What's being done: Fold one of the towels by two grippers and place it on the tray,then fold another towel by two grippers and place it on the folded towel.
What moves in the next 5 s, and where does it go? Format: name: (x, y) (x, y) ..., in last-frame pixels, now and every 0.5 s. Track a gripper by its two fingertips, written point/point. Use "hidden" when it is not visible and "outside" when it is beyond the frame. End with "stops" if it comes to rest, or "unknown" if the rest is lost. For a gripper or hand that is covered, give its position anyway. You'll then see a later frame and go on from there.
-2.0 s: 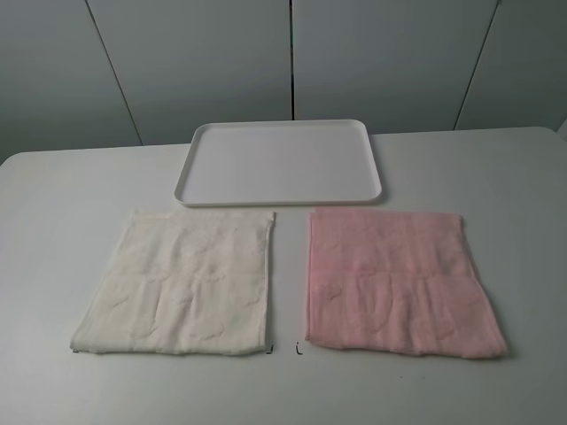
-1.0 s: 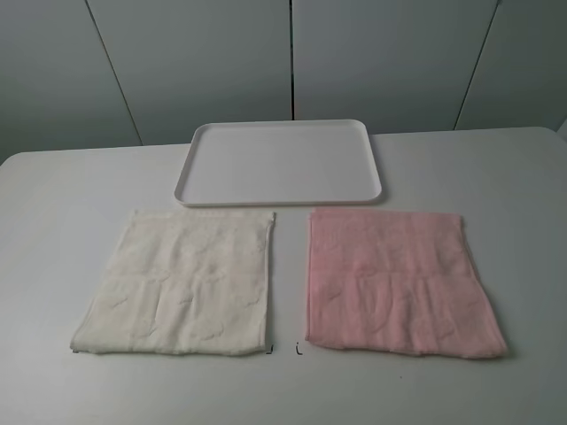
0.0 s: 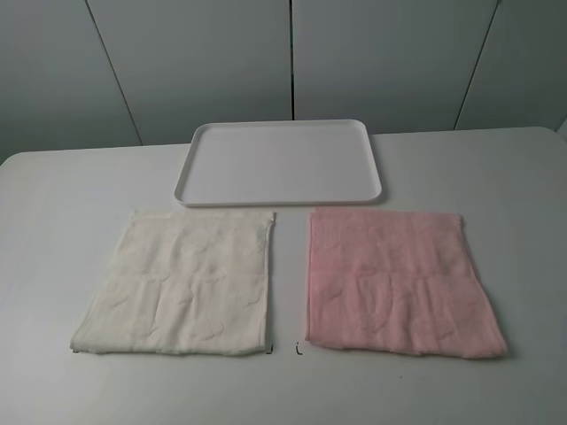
left gripper: outside outside outside outside outside (62, 300)/(61, 241) (59, 333)/(71, 268) (56, 367)/(82, 296) (63, 379)/(95, 305) (68, 381)/(102, 307) (70, 379)/(103, 307)
right gripper: outside outside outside outside outside (342, 242)/(374, 203) (322, 319)/(339, 263) (301, 396)/(304, 324) (296, 412)/(296, 337) (295, 412)/(294, 337) (280, 411)/(279, 336)

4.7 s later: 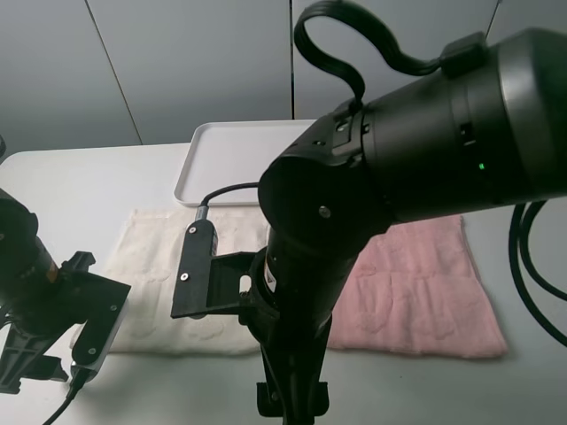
cream towel: (183, 282) (183, 282) (183, 282) (183, 282) (183, 282) (183, 282) (183, 283) (186, 285) (187, 285) (187, 286) (191, 274)
left gripper: (69, 379)/(103, 306) (70, 380)/(104, 308) (71, 381)/(105, 309) (71, 381)/(105, 309) (71, 381)/(105, 309) (71, 381)/(105, 309) (71, 381)/(106, 309) (74, 378)/(106, 310) (87, 357)/(97, 336) (91, 342)/(94, 337) (100, 313)/(101, 308)
right gripper: (294, 412)/(293, 336) (269, 411)/(268, 336) (245, 410)/(243, 335) (249, 402)/(247, 329) (254, 394)/(252, 323) (258, 388)/(256, 319) (257, 382)/(255, 323) (257, 352)/(256, 346) (257, 352)/(256, 346) (254, 345)/(254, 340) (256, 315)/(257, 310)

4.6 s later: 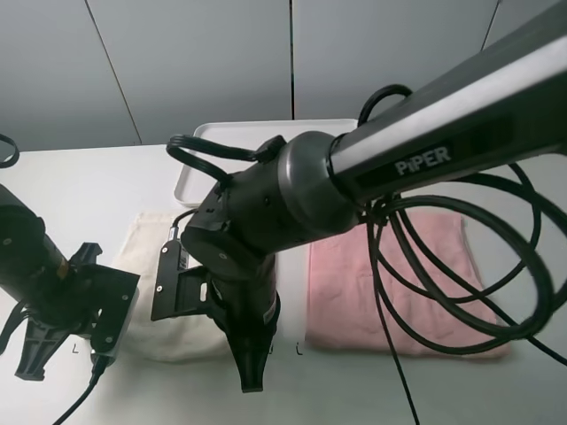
cream towel: (187, 286) (192, 271) (198, 256) (204, 241) (206, 241) stops
left gripper: (91, 339)/(94, 335) (102, 306)/(103, 301) (113, 273)/(113, 268) (124, 239)/(122, 235) (136, 230)/(126, 227) (147, 221)/(131, 220) (149, 214)/(107, 214) (144, 227)/(98, 228) (139, 242)/(93, 243) (137, 249)/(90, 251) (138, 249)/(90, 251)
right gripper: (253, 344)/(253, 338) (257, 307)/(258, 303) (260, 271)/(263, 267) (264, 235)/(267, 232) (258, 236)/(273, 227) (251, 239)/(279, 225) (241, 242)/(297, 215) (241, 245)/(300, 216) (242, 247)/(301, 219) (242, 250)/(301, 225) (242, 253)/(300, 235)

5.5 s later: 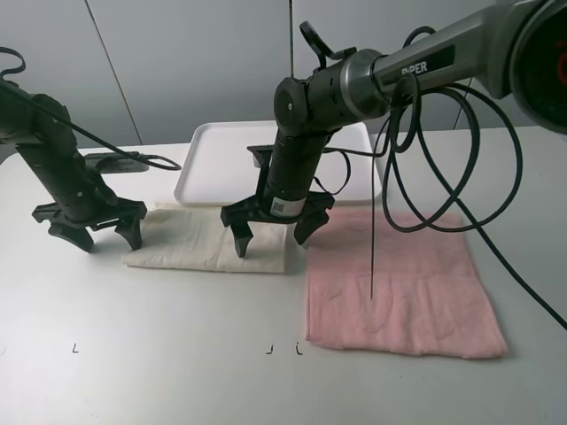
cream towel: (209, 239) (209, 239) (209, 239) (204, 238) (191, 236) (172, 237) (168, 238) (164, 238) (162, 238) (161, 236) (160, 234)
left gripper: (138, 249)/(90, 251) (138, 249)/(90, 251) (138, 249)/(90, 251) (138, 249)/(90, 251) (138, 249)/(90, 251) (138, 249)/(90, 251) (138, 249)/(90, 251) (137, 249)/(90, 251) (136, 247)/(87, 247) (135, 212)/(86, 211) (134, 177)/(86, 175)
right gripper: (241, 257)/(299, 244) (250, 256)/(293, 246) (262, 254)/(280, 248) (260, 243)/(267, 239) (236, 229)/(242, 225) (191, 217)/(197, 214) (169, 218)/(176, 217) (154, 224)/(161, 223) (150, 226)/(157, 225) (142, 214)/(159, 223) (135, 202)/(162, 221)

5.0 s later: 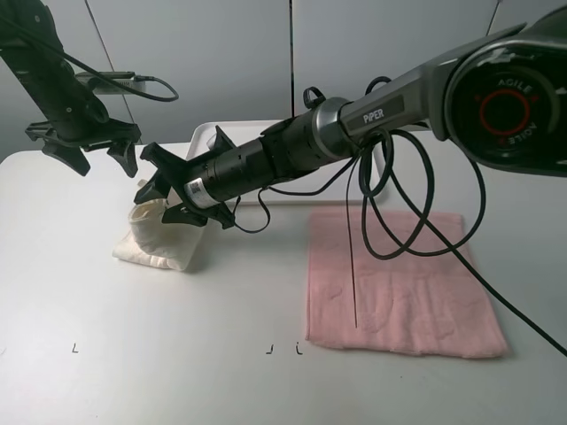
cream towel: (160, 234) (158, 235) (158, 235) (158, 235) (158, 235) (150, 216) (198, 186) (249, 155) (268, 149) (275, 154) (276, 154)
left gripper: (134, 177)/(86, 175) (127, 173)/(79, 174) (133, 186)/(87, 187) (133, 186)/(87, 187) (133, 186)/(87, 187) (135, 187)/(88, 189) (136, 188)/(90, 190) (138, 188)/(92, 191) (139, 189)/(93, 192) (139, 190)/(94, 194) (167, 193)/(124, 192)
right gripper: (135, 202)/(162, 221) (143, 192)/(179, 218) (170, 211)/(207, 228) (172, 219)/(208, 238) (182, 231)/(190, 232) (171, 206)/(178, 206) (215, 175)/(221, 176) (262, 144)/(267, 146) (280, 115)/(304, 122) (289, 86)/(337, 101) (350, 123)/(405, 119)

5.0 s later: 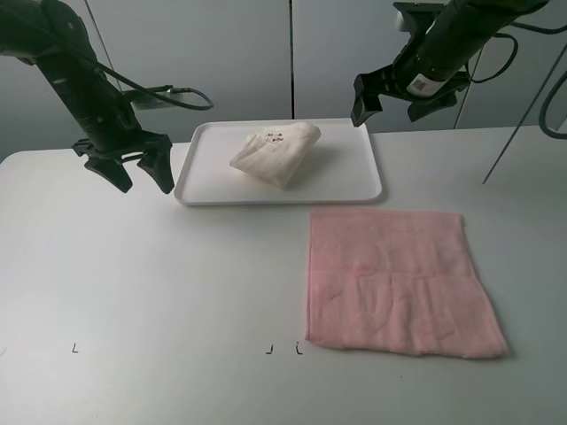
left gripper: (169, 193)/(127, 192) (215, 217)/(189, 203) (250, 242)/(239, 215) (269, 265)/(259, 230) (298, 289)/(287, 248) (316, 307)/(309, 260) (318, 322)/(317, 271) (303, 346)/(308, 290) (304, 353)/(311, 295) (309, 363)/(317, 301) (310, 371)/(320, 308)
right gripper: (355, 126)/(411, 120) (429, 188)/(467, 169) (496, 245)/(514, 198) (525, 292)/(519, 213) (529, 331)/(503, 245) (530, 331)/(501, 244) (535, 332)/(506, 248) (526, 356)/(502, 277) (527, 383)/(504, 305) (525, 394)/(500, 316) (522, 399)/(497, 321)

